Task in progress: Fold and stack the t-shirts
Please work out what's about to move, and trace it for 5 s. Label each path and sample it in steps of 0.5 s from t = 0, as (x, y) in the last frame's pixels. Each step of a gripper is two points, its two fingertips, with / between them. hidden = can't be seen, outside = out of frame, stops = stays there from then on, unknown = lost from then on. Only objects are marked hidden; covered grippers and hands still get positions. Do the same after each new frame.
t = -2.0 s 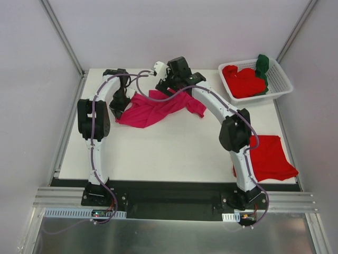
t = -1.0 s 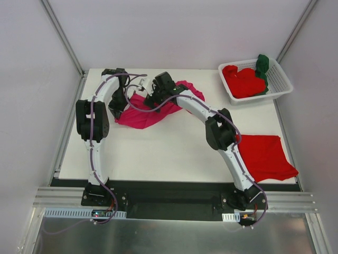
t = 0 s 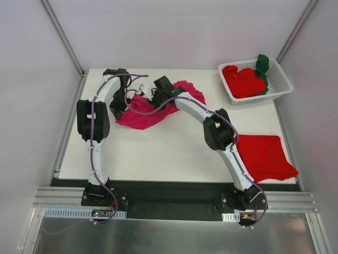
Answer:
magenta t-shirt: (160, 106) (164, 105) (165, 106) (164, 107) (160, 107) (160, 107) (160, 107) (160, 107) (160, 108) (157, 110) (164, 114)
robot's right gripper: (156, 108)/(156, 108) (171, 96)/(171, 96) (195, 94)/(195, 94) (182, 101)/(190, 84) (167, 110)/(172, 95) (151, 104)/(156, 89) (151, 111)/(156, 98) (152, 115)/(156, 105) (156, 116)/(157, 115) (170, 105)/(170, 105) (194, 137)/(194, 137)

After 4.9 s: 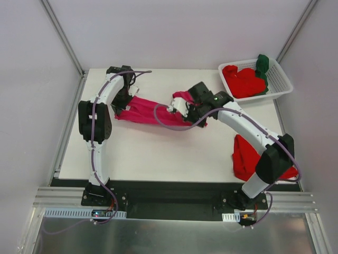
magenta t-shirt: (164, 112) (163, 124) (162, 123) (161, 123) (159, 123) (159, 123) (158, 123) (158, 123) (158, 122) (158, 122) (154, 119)
robot's left gripper: (116, 116)/(116, 116) (116, 117)/(116, 117) (113, 116)/(114, 116) (108, 104)/(122, 113) (122, 94)/(135, 102) (129, 97)/(137, 104) (130, 96)/(136, 102) (130, 91)/(136, 97) (133, 98)/(133, 98) (130, 93)/(130, 93) (123, 89)/(123, 89)
robot's right gripper: (194, 124)/(194, 124) (197, 159)/(198, 145) (181, 127)/(185, 111) (171, 135)/(174, 120) (172, 126)/(175, 110) (173, 123)/(177, 106) (171, 123)/(174, 107) (171, 124)/(174, 108) (173, 120)/(177, 104) (169, 124)/(173, 109) (173, 119)/(173, 118)

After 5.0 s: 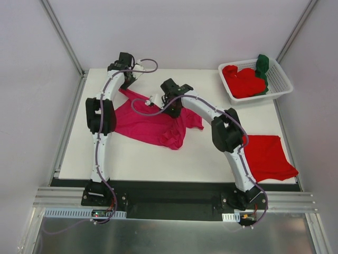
robot's left gripper: (122, 87)/(122, 88) (116, 85)/(117, 86) (109, 83)/(109, 83) (104, 82)/(114, 94) (115, 74)/(128, 88) (117, 100)/(129, 112) (115, 113)/(127, 124) (116, 115)/(128, 126) (116, 116)/(128, 127) (116, 120)/(129, 131) (116, 122)/(129, 133)
robot's right gripper: (173, 117)/(174, 116) (186, 106)/(186, 105) (196, 117)/(196, 116) (196, 116)/(201, 100) (181, 114)/(186, 98) (174, 112)/(178, 99) (175, 111)/(180, 99) (180, 103)/(185, 91) (180, 99)/(186, 87) (182, 102)/(188, 90) (182, 99)/(187, 86)

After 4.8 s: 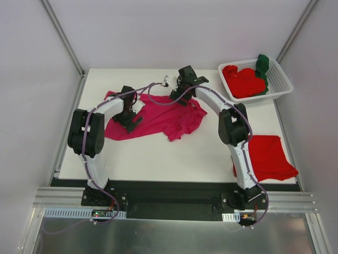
robot's left gripper: (116, 122)/(129, 133) (116, 124)/(128, 135) (115, 125)/(128, 136) (115, 125)/(128, 136) (116, 125)/(128, 136) (116, 125)/(128, 136) (117, 125)/(129, 137) (117, 125)/(129, 137) (118, 125)/(130, 138) (118, 126)/(130, 138) (117, 130)/(129, 141)
robot's right gripper: (181, 103)/(187, 90) (180, 94)/(187, 81) (175, 103)/(181, 92) (171, 101)/(177, 89) (174, 101)/(180, 89) (184, 97)/(184, 96) (192, 84)/(192, 83) (201, 88)/(208, 74) (197, 88)/(208, 73) (192, 133)/(202, 122) (180, 132)/(187, 123)

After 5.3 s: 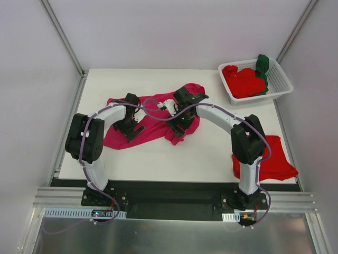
magenta t-shirt: (155, 116) (154, 116) (156, 117) (160, 120) (163, 123) (165, 124) (165, 124) (164, 124) (163, 124) (161, 119) (160, 114)
robot's left gripper: (117, 130)/(129, 142) (117, 130)/(129, 142) (117, 130)/(128, 142) (116, 130)/(128, 142) (117, 129)/(129, 140) (117, 126)/(129, 137) (107, 107)/(121, 120) (118, 100)/(131, 111) (121, 95)/(132, 107) (117, 90)/(127, 103) (113, 83)/(122, 97)
robot's right gripper: (177, 137)/(183, 128) (180, 138)/(186, 128) (181, 137)/(185, 130) (186, 132)/(187, 132) (208, 147)/(208, 147) (208, 146)/(214, 131) (199, 128)/(206, 113) (197, 108)/(205, 94) (197, 103)/(205, 90) (192, 96)/(199, 82) (198, 91)/(203, 78)

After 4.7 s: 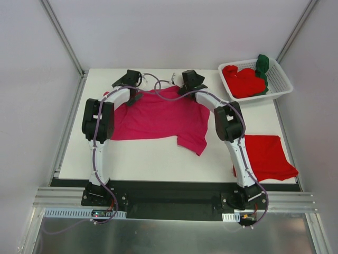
robot's left gripper: (115, 87)/(125, 101) (110, 80)/(120, 93) (107, 83)/(123, 96) (102, 129)/(114, 143) (100, 121)/(107, 138) (106, 118)/(107, 135) (106, 117)/(107, 135) (104, 118)/(105, 136) (103, 118)/(104, 136) (102, 115)/(104, 133) (105, 118)/(106, 136)
robot's right gripper: (194, 92)/(201, 79) (200, 93)/(207, 79) (201, 99)/(211, 83) (206, 138)/(211, 125) (205, 156)/(204, 139) (194, 152)/(192, 134) (197, 159)/(196, 141) (197, 161)/(197, 144) (193, 162)/(194, 146) (192, 159)/(193, 148) (191, 152)/(191, 152)

